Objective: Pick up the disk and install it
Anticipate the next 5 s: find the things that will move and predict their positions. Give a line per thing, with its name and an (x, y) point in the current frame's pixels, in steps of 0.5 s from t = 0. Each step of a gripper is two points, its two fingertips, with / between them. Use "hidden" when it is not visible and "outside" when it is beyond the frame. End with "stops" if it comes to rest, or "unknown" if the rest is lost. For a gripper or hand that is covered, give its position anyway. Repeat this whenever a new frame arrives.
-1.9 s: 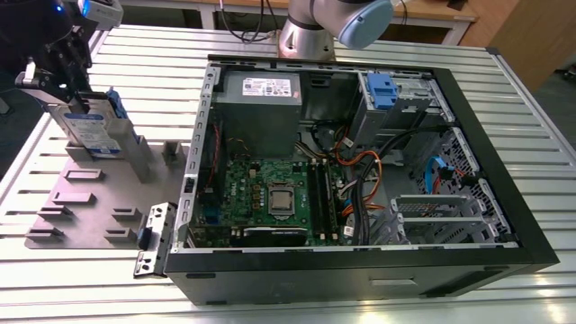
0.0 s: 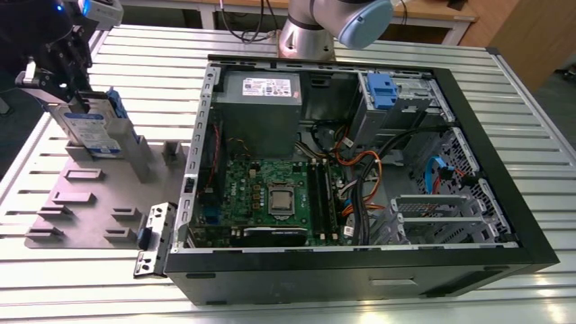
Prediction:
hard disk in blue caddy: (97, 128) (97, 128) (97, 128) (97, 127) (96, 126) (95, 124) (93, 122) (92, 120) (91, 118) (89, 116) (88, 114)
gripper: (92, 103)/(86, 114) (92, 103)/(86, 114) (92, 103)/(85, 114) (92, 103)/(85, 114) (91, 102)/(85, 113) (89, 99)/(83, 110) (88, 97)/(81, 108) (87, 95)/(80, 106) (86, 93)/(79, 104) (85, 91)/(78, 102) (83, 88)/(76, 100)

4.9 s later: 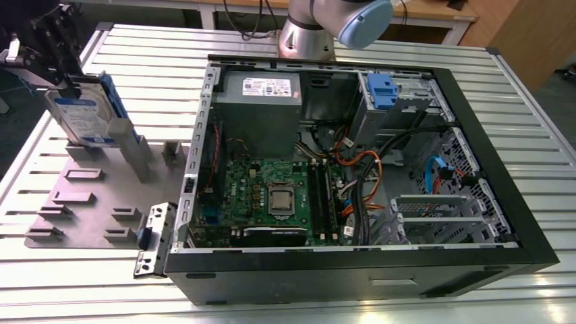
hard disk in blue caddy: (88, 114) (86, 111) (84, 108) (82, 104) (79, 100) (75, 94) (72, 88) (68, 82) (64, 75) (59, 68) (54, 60)
gripper: (83, 89)/(77, 100) (82, 86)/(75, 98) (80, 83)/(73, 94) (77, 78)/(70, 90) (74, 73)/(66, 84) (70, 67)/(63, 78) (67, 61)/(59, 72) (62, 53)/(54, 64) (57, 45)/(48, 56) (53, 37)/(43, 48) (47, 27)/(37, 38)

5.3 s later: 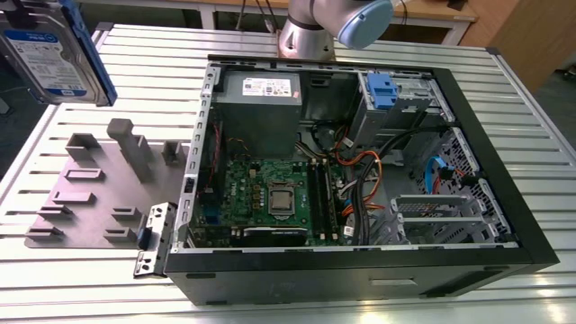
hard disk in blue caddy: (51, 55) (48, 49) (45, 44) (42, 38) (38, 33) (36, 28) (34, 26) (34, 25) (33, 24) (32, 21) (30, 19)
gripper: (44, 21)/(33, 32) (40, 14)/(29, 25) (35, 7)/(24, 18) outside/(19, 10) outside/(13, 1) outside outside outside outside outside outside

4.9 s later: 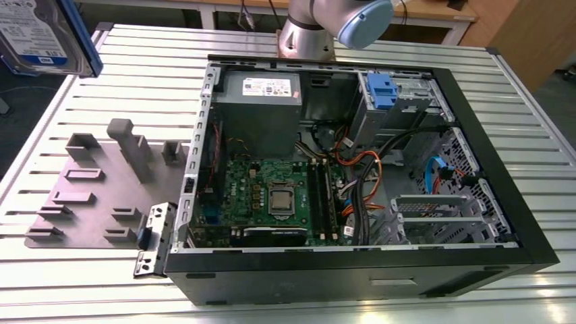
hard disk in blue caddy: (31, 20) (29, 17) (27, 14) (25, 11) (23, 7) (22, 5) (21, 3) (20, 2) stops

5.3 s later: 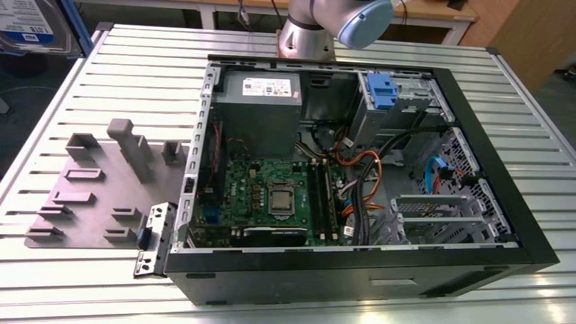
hard disk in blue caddy: (16, 0) (18, 0) (19, 0) (22, 0) (27, 0) (33, 0) (41, 0) (50, 0) (59, 1) (68, 1) (73, 2)

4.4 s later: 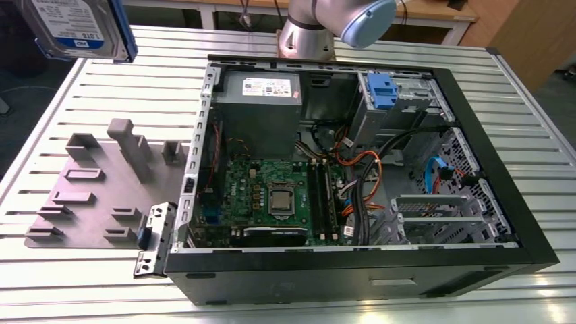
hard disk in blue caddy: (67, 1) (72, 2) (77, 2) (82, 3) (85, 4) (89, 4) (93, 5) (97, 5) (101, 6) (107, 6) (112, 7)

